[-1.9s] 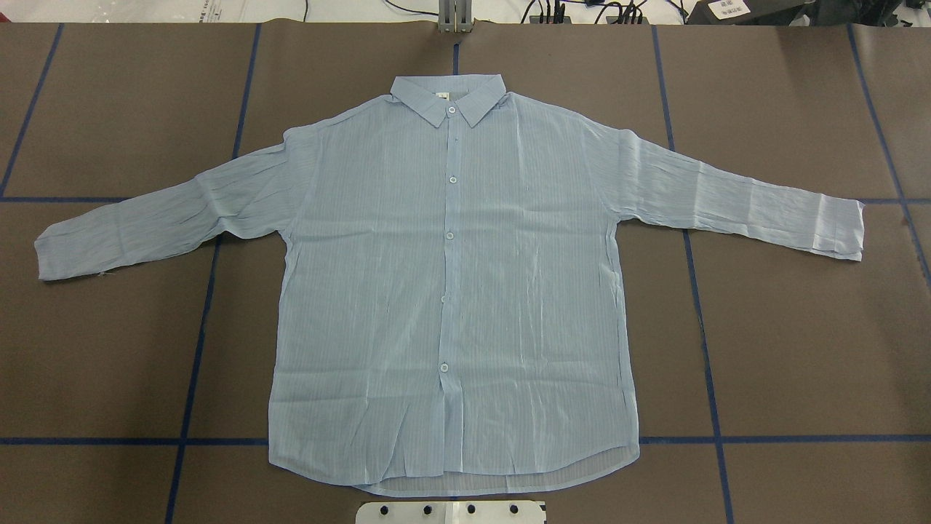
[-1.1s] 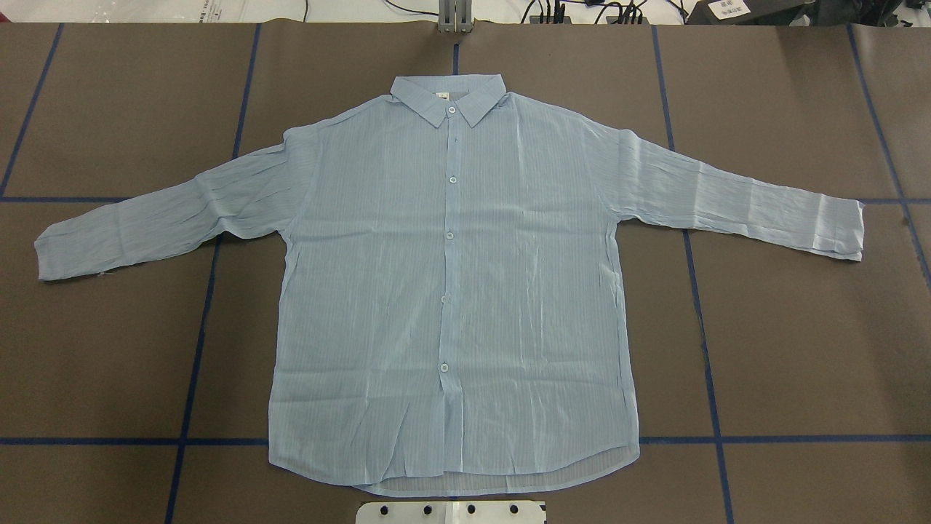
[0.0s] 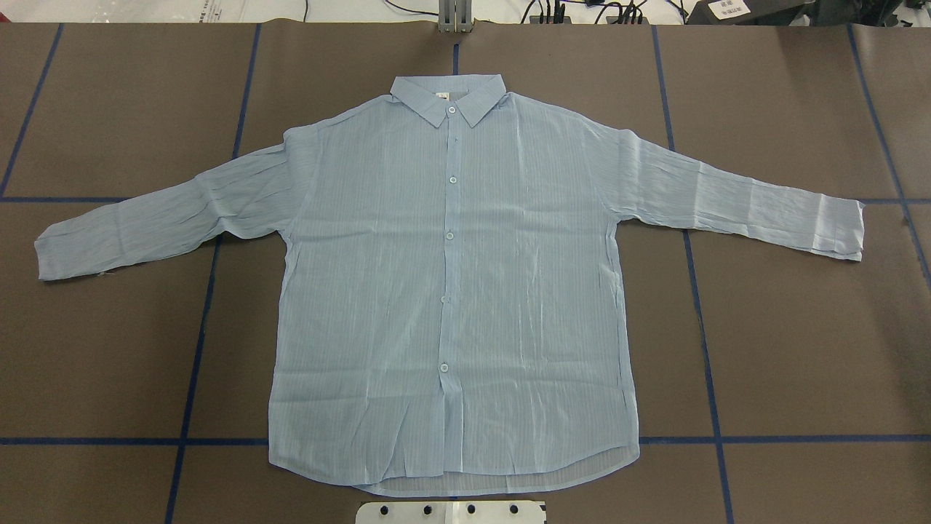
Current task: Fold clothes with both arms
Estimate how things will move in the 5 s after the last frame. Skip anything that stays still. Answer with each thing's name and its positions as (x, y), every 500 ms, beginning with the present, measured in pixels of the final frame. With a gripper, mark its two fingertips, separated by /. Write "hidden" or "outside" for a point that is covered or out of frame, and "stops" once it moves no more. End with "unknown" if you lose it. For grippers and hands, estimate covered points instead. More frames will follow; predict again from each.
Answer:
light blue shirt: (449, 281) (449, 281) (449, 281) (449, 281) (449, 281) (449, 281) (449, 280) (442, 281) (431, 285) stops
robot's right gripper: outside (870, 197)/(917, 197) (843, 199)/(886, 198) (836, 204)/(878, 203) (838, 207)/(870, 206) (843, 208)/(858, 207) (837, 189)/(837, 189) (753, 128)/(754, 128) (586, 121)/(587, 121) (458, 125)/(458, 126) (396, 151)/(397, 151)

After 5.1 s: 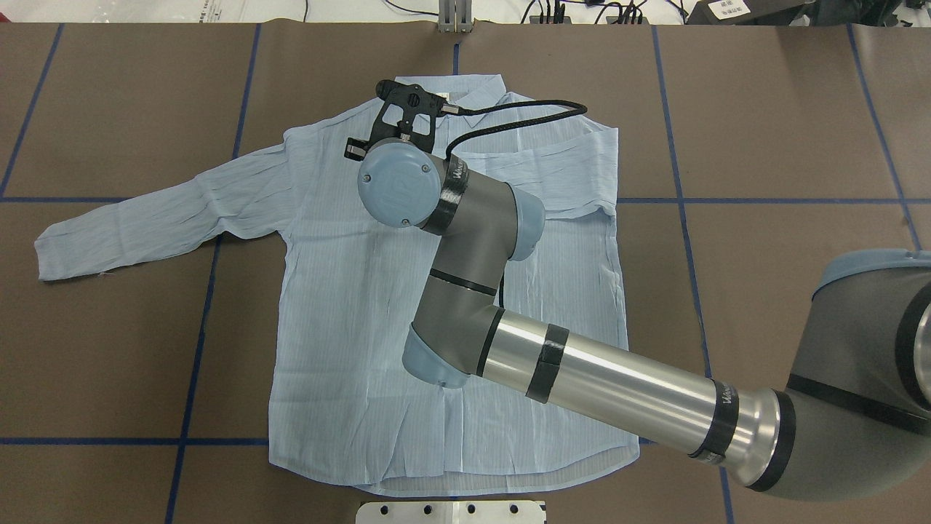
robot's left gripper: outside outside outside outside (10, 253)/(47, 260) (29, 265)/(63, 272) (38, 267)/(64, 272) (46, 268)/(59, 270) (50, 269)/(53, 269) (72, 263)/(72, 263) (146, 199)/(146, 199)
robot's right gripper: (387, 152)/(392, 154) (386, 127)/(429, 141) (539, 51)/(596, 61) (747, 69)/(804, 67) (816, 107)/(873, 101) (822, 113)/(880, 108) stops

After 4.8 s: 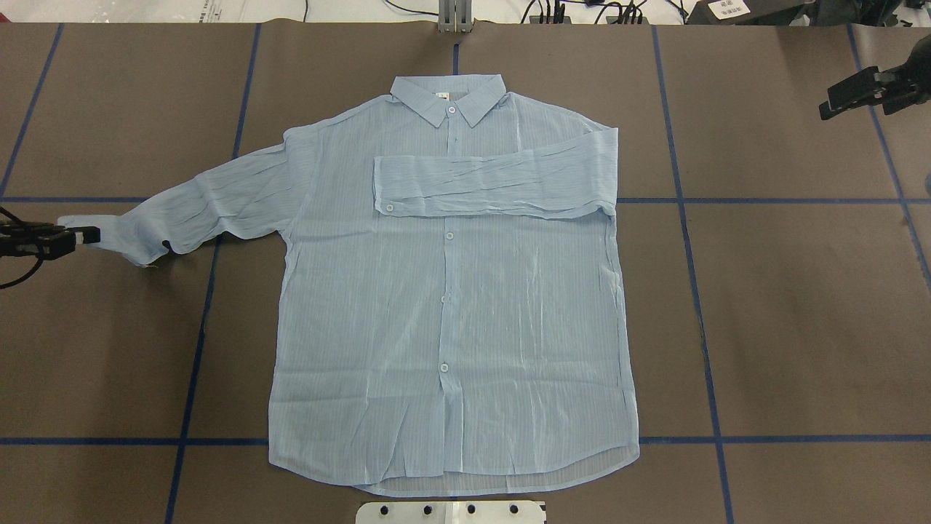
light blue shirt: (431, 287) (443, 287) (453, 290) stops
robot's left gripper: (105, 231)/(105, 231) (253, 131)/(254, 131) (416, 103)/(416, 103) (498, 168)/(498, 168) (525, 232)/(534, 231) (482, 237)/(533, 245) (401, 238)/(453, 255) (279, 286)/(330, 300) (265, 370)/(318, 379) (256, 419)/(311, 425) (261, 445)/(307, 449)
robot's right gripper: (822, 113)/(880, 108) (821, 111)/(879, 106) (820, 109)/(878, 105) (819, 107)/(877, 104) (816, 105)/(875, 103) (766, 121)/(824, 126) (674, 204)/(734, 215) (630, 345)/(691, 356) (620, 388)/(682, 400) stops

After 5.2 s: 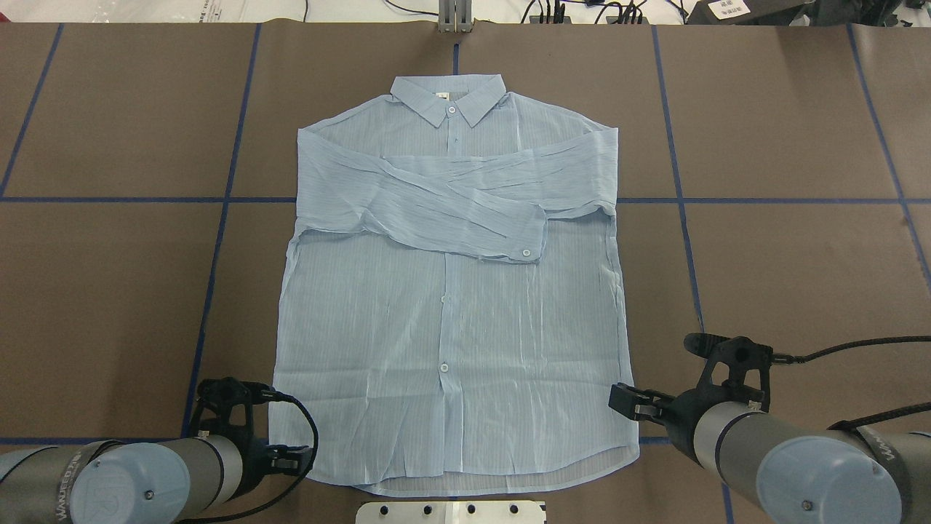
robot's left gripper: (260, 448)/(306, 453) (265, 450)/(304, 454) (280, 451)/(293, 452) (289, 448)/(289, 448) (298, 443)/(298, 443) (299, 435)/(299, 435) stops
robot's right gripper: (620, 390)/(681, 401) (620, 390)/(681, 401) (620, 390)/(681, 401) (622, 390)/(682, 402) (628, 405)/(683, 418) (627, 429)/(664, 438) (623, 449)/(658, 455) (625, 452)/(653, 456) (621, 454)/(648, 458) (631, 450)/(638, 451) (631, 437)/(631, 437)

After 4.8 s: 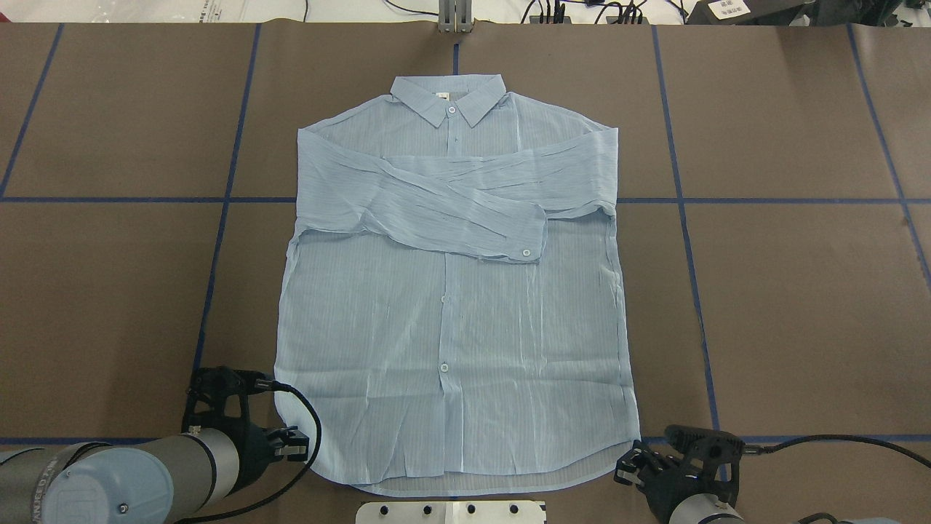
light blue shirt: (455, 293) (459, 294) (457, 288) (455, 282) (452, 275) (452, 266) stops
robot's left gripper: (295, 432)/(295, 432) (293, 440)/(293, 440) (234, 507)/(234, 507) (279, 427)/(279, 427) (278, 261)/(279, 261) (295, 192)/(296, 192) (302, 183)/(302, 183) (303, 191)/(303, 191) (301, 193)/(306, 193) (286, 201)/(327, 208) (262, 264)/(310, 274)
robot's right gripper: (635, 445)/(635, 445) (644, 433)/(644, 433) (702, 488)/(702, 488) (677, 415)/(677, 415) (638, 265)/(638, 265) (609, 186)/(609, 186) (611, 174)/(612, 174) (604, 182)/(605, 182) (599, 184)/(606, 186) (588, 174)/(636, 183) (589, 172)/(643, 182)

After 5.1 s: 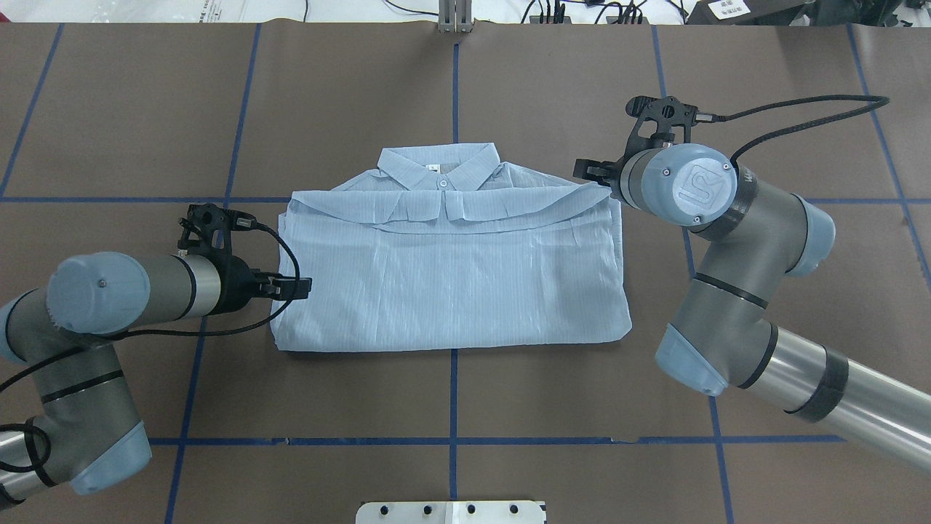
light blue shirt: (451, 259) (451, 259) (450, 259) (435, 256) (412, 245) (378, 223) (344, 201) stops
robot's left gripper: (263, 274)/(311, 283) (266, 314)/(311, 325) (288, 331)/(308, 336) (283, 323)/(284, 323) (206, 214)/(207, 214) (221, 102)/(222, 102) (235, 55)/(244, 59) (205, 57)/(248, 75) (195, 59)/(243, 79) stops
robot's right gripper: (589, 172)/(643, 182) (590, 172)/(643, 182) (590, 173)/(643, 183) (589, 173)/(642, 183) (587, 174)/(641, 184) (585, 174)/(639, 184) (577, 173)/(631, 184) (507, 161)/(555, 182) (450, 172)/(489, 200) (436, 180)/(472, 206) (437, 179)/(469, 202)

